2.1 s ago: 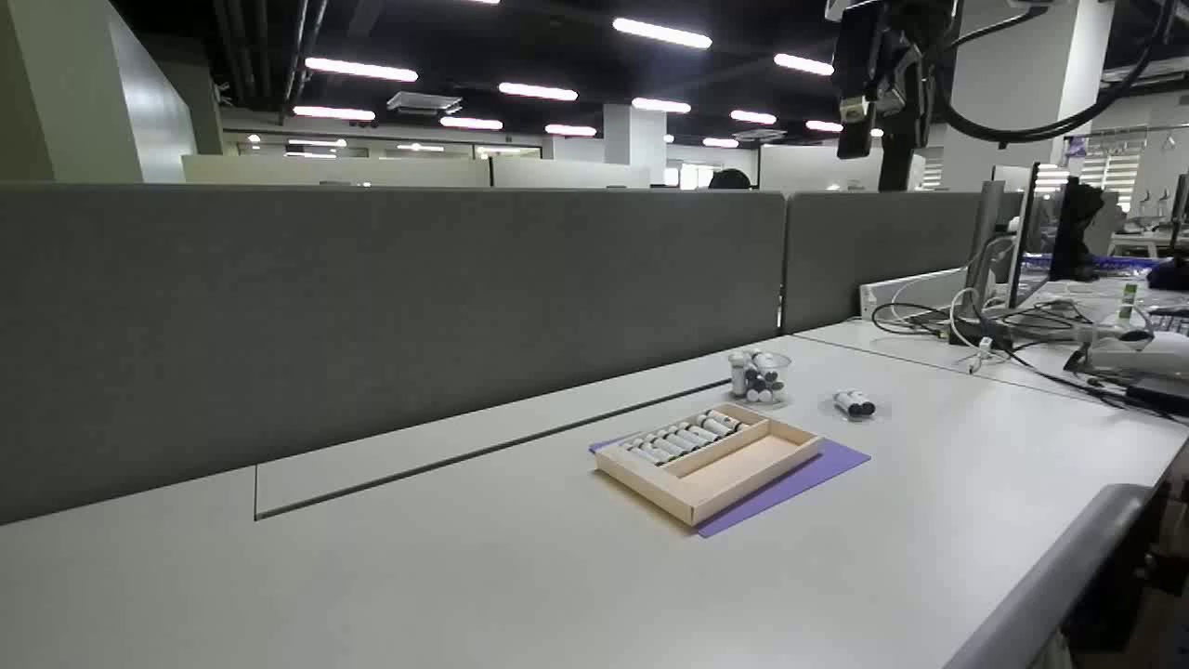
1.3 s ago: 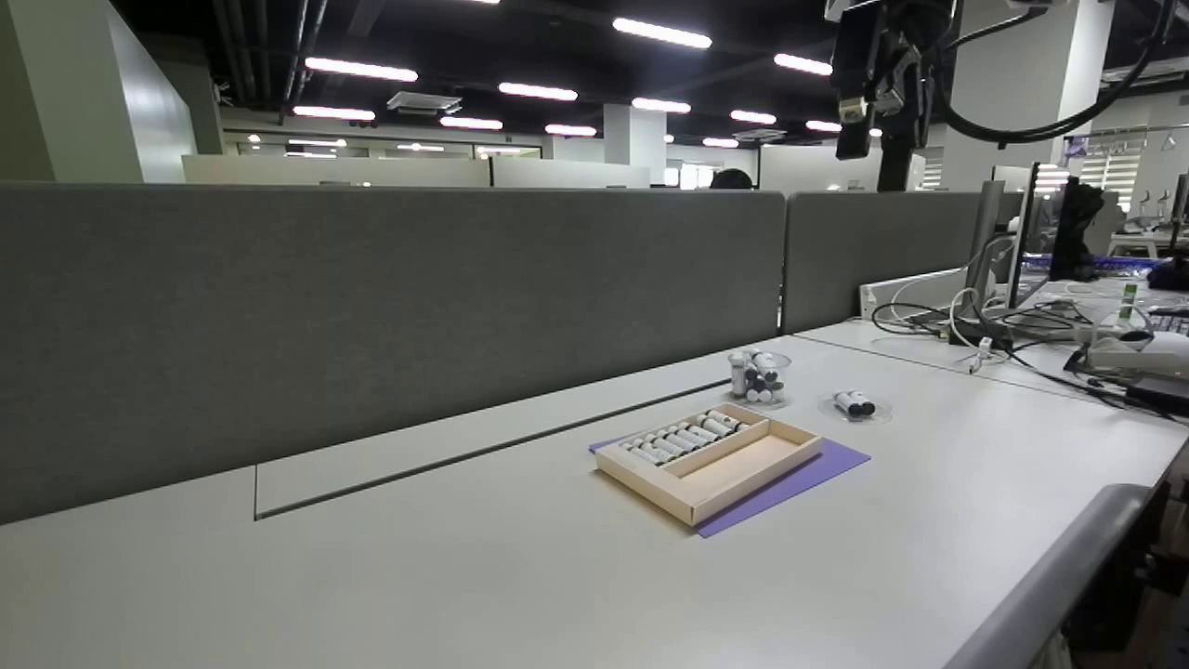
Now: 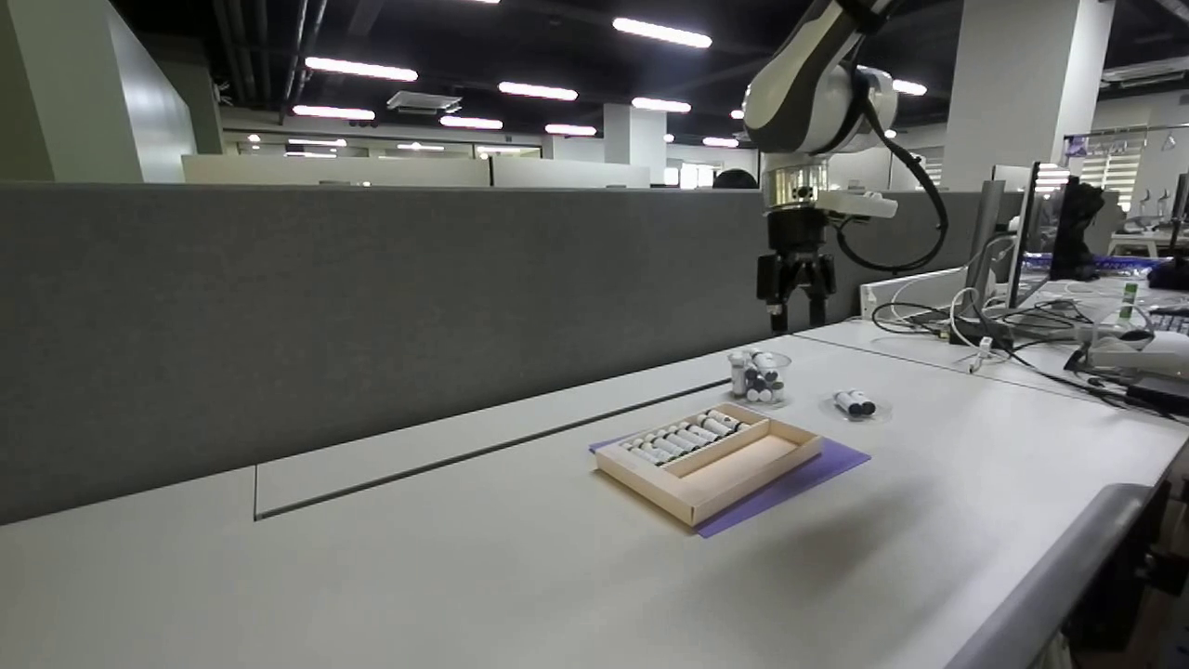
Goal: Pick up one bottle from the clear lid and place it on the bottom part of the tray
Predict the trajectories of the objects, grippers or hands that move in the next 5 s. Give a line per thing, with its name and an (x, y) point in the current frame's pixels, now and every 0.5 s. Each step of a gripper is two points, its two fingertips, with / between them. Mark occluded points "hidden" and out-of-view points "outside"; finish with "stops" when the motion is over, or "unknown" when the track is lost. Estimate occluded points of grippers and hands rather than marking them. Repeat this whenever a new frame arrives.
small white bottle with dark cap: (847, 405) (847, 405) (847, 405) (847, 405) (847, 405) (847, 405) (847, 405) (842, 405) (837, 403) (831, 404) (817, 405)
small white bottle with dark cap: (860, 403) (860, 403) (860, 403) (860, 403) (860, 403) (860, 403) (860, 403) (855, 403) (850, 403) (844, 403) (830, 403)
clear plastic lid: (856, 407) (856, 407) (856, 407) (856, 407) (856, 407) (856, 407) (856, 407) (850, 407) (844, 407) (837, 407) (825, 407)
gripper: (816, 325)/(782, 331) (815, 326)/(781, 332) (830, 322)/(789, 324) (880, 338)/(832, 336) (886, 348)/(836, 344) (879, 357)/(829, 353) (864, 384)/(816, 380) (859, 394)/(812, 390) (854, 394)/(807, 390) (842, 390)/(796, 386) (832, 395)/(786, 391)

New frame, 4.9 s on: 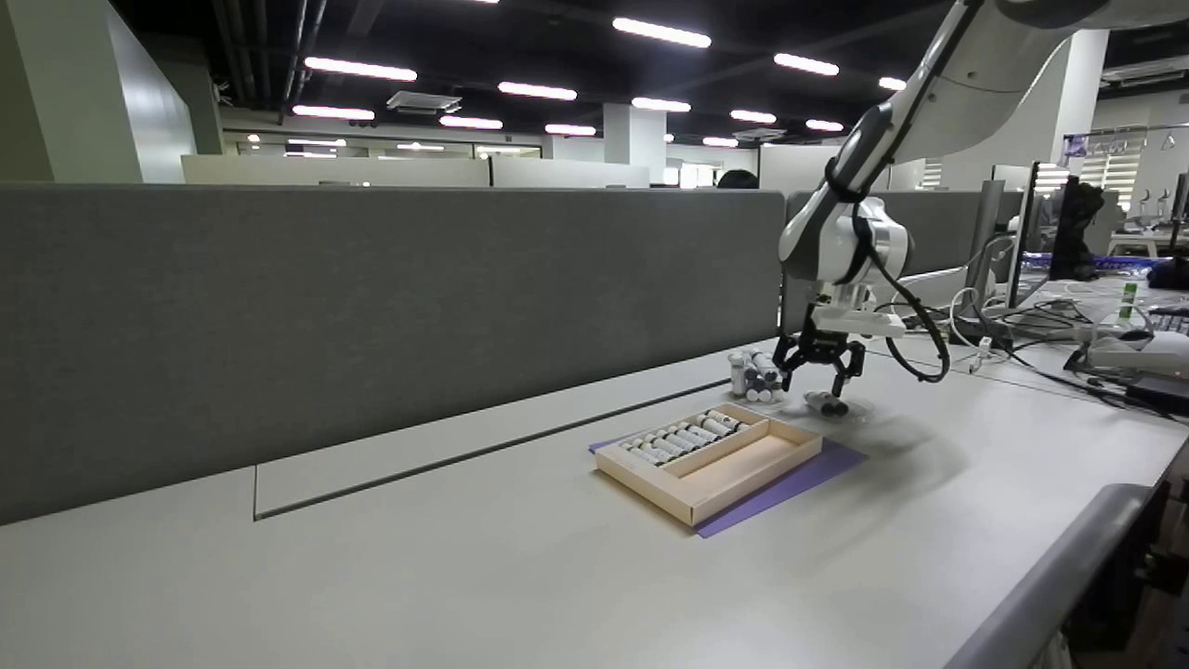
small white bottle with dark cap: (832, 403) (825, 403) (828, 405) (832, 405) (842, 405) (863, 404) (861, 403) (852, 402) stops
clear plastic lid: (827, 407) (820, 407) (821, 407) (824, 408) (834, 409) (854, 407) stops
gripper: (834, 393)/(788, 389) (826, 395)/(780, 391) (820, 388)/(774, 385) (817, 394)/(772, 391) (829, 397)/(783, 394) (853, 405)/(806, 402) (851, 405)/(815, 403) (835, 404)/(824, 403) (829, 400)/(819, 399) (815, 389)/(805, 389) (798, 416)/(788, 417)

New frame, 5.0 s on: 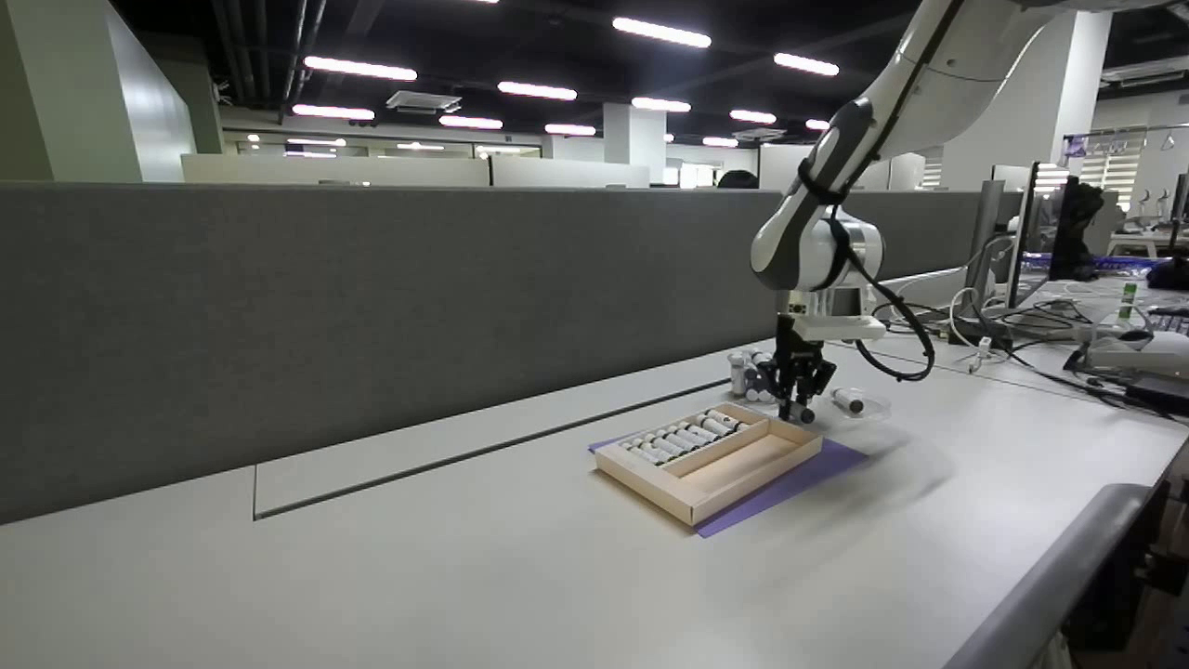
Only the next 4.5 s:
small white bottle with dark cap: (797, 411) (788, 388) (786, 377) (784, 387) (781, 396) (776, 414) (773, 429) (769, 434) (764, 441) (760, 450)
gripper: (798, 416)/(788, 417) (785, 395)/(776, 396) (779, 380)/(770, 381) (778, 394)/(769, 395) (778, 394)/(769, 395) (772, 415)/(763, 417) (766, 437)/(758, 439) (762, 440)/(754, 443) (760, 443)/(752, 446) (764, 436)/(737, 444)

